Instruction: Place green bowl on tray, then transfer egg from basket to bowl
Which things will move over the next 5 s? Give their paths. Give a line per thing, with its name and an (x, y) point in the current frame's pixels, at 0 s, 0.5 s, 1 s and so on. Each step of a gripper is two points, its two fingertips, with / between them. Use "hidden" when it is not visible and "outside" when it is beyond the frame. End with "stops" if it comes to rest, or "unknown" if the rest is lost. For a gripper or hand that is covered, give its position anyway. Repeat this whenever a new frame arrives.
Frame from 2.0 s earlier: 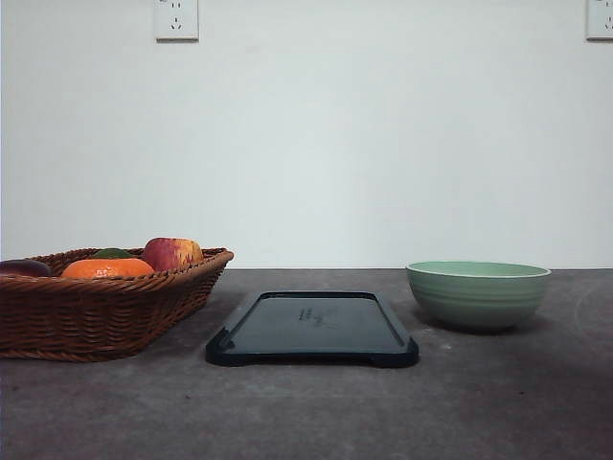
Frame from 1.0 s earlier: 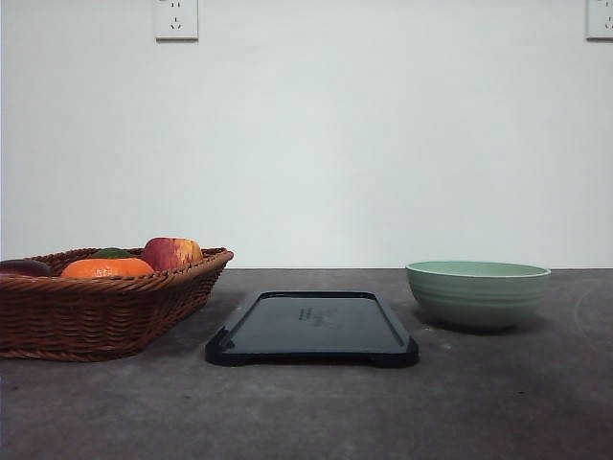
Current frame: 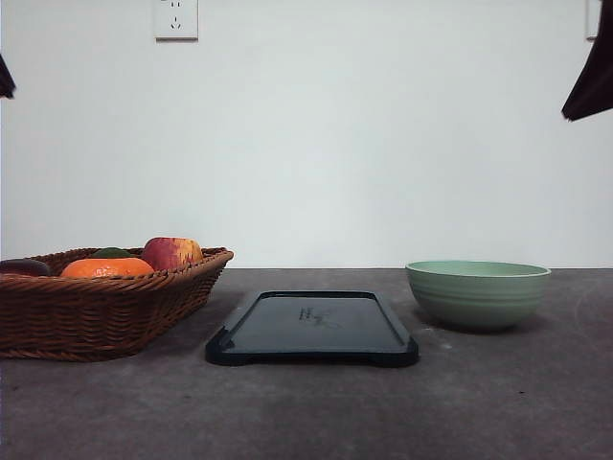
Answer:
green ribbed bowl: (478, 295) (478, 295) (478, 295) (478, 295) (478, 295) (480, 291) (440, 218) (325, 206) (311, 270) (314, 280) (316, 289)
robot's left gripper: (18, 92)/(18, 92) (24, 111)/(47, 100) (19, 114)/(52, 97) stops
robot's right gripper: (560, 119)/(560, 119) (534, 145)/(569, 162) (550, 138)/(589, 152) (526, 188)/(563, 198) (522, 275)/(552, 283) (533, 281)/(533, 281) (488, 206)/(488, 206) (374, 193)/(375, 193) (359, 252)/(360, 252) (358, 268)/(368, 270) (366, 232)/(379, 236)

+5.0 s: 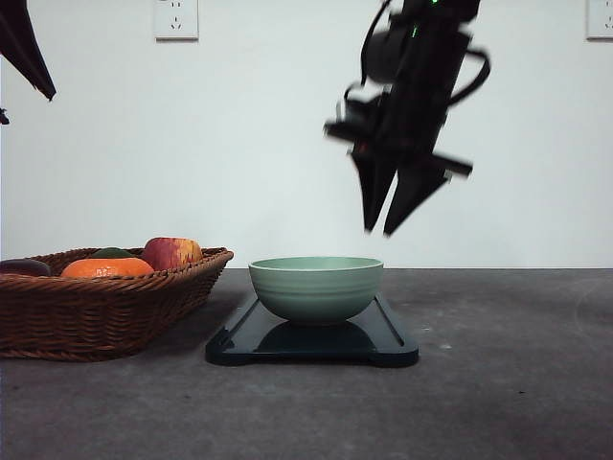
brown egg: hidden hidden hidden hidden hidden hidden hidden hidden hidden (109, 215) (219, 104)
robot's left gripper: (18, 115)/(51, 98) (8, 123)/(43, 106) (5, 126)/(38, 110) (39, 141)/(72, 127) (88, 208)/(124, 199) (110, 263)/(144, 258) (103, 295)/(137, 292) (107, 298)/(128, 296) (102, 295)/(121, 294) (111, 226)/(129, 224) (220, 111)/(236, 103)
robot's right gripper: (366, 232)/(379, 236) (393, 176)/(405, 181) (527, 163)/(541, 168) (549, 133)/(564, 138) (550, 134)/(566, 138) (554, 135)/(570, 139) (555, 135)/(571, 139) stops

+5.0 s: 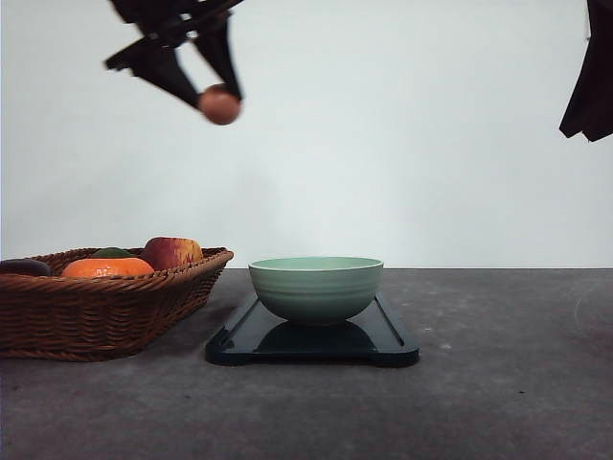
brown egg: (219, 104) (293, 136) (324, 205) (321, 255) (314, 277) (315, 280) hidden hidden hidden hidden hidden
robot's left gripper: (220, 111)/(236, 103) (316, 106)/(333, 98) (327, 216)/(344, 212) (326, 277)/(344, 275) (315, 292)/(333, 291) (317, 290)/(335, 289) (318, 297)/(336, 297) (309, 303)/(346, 302) (311, 280)/(350, 278) (303, 165)/(340, 155) (244, 101)/(282, 86)

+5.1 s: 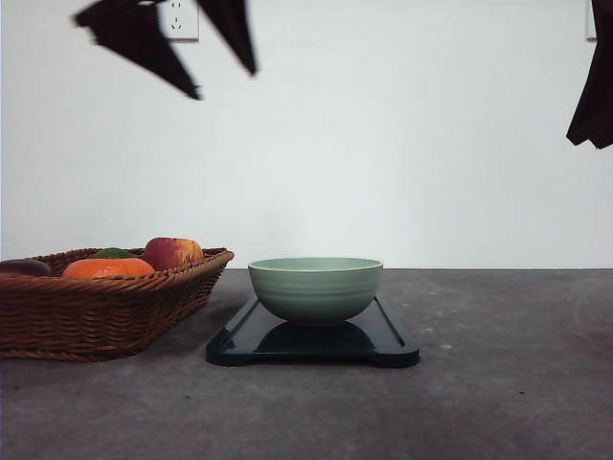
robot's left gripper: (217, 94)/(256, 78) (62, 169)/(106, 153) (38, 199)/(38, 199) (38, 198)/(38, 198) outside outside stops
robot's right gripper: (566, 144)/(582, 147) (566, 144)/(582, 147) (571, 156)/(572, 157) (562, 151)/(563, 151) (562, 151)/(563, 151) (562, 151)/(562, 151) (562, 151)/(562, 151) (557, 141)/(558, 141) outside outside outside

